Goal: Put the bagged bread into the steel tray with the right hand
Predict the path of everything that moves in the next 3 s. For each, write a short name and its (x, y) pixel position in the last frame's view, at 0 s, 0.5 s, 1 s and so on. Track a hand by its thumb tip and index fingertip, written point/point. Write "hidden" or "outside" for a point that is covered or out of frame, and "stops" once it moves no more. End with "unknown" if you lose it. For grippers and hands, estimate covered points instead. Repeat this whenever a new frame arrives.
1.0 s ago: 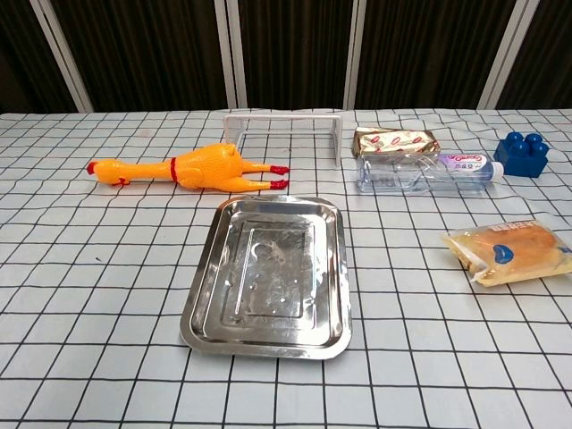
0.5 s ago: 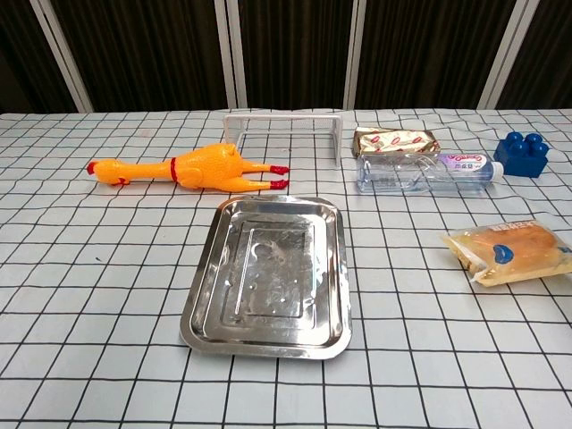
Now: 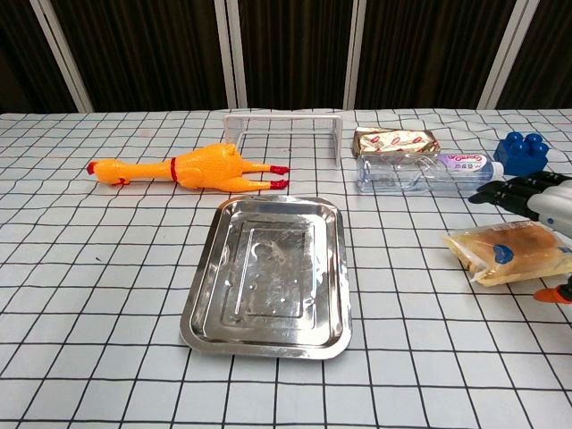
bagged bread: (512, 253) (510, 249) (513, 252) (401, 234) (300, 238) (267, 239) (269, 239)
five-fingered robot hand: (535, 296)/(470, 199) (502, 270)/(460, 219) (492, 264)/(462, 219) (379, 245)/(351, 202) (286, 245)/(248, 194) (288, 239)/(232, 166) (325, 235)/(264, 148)

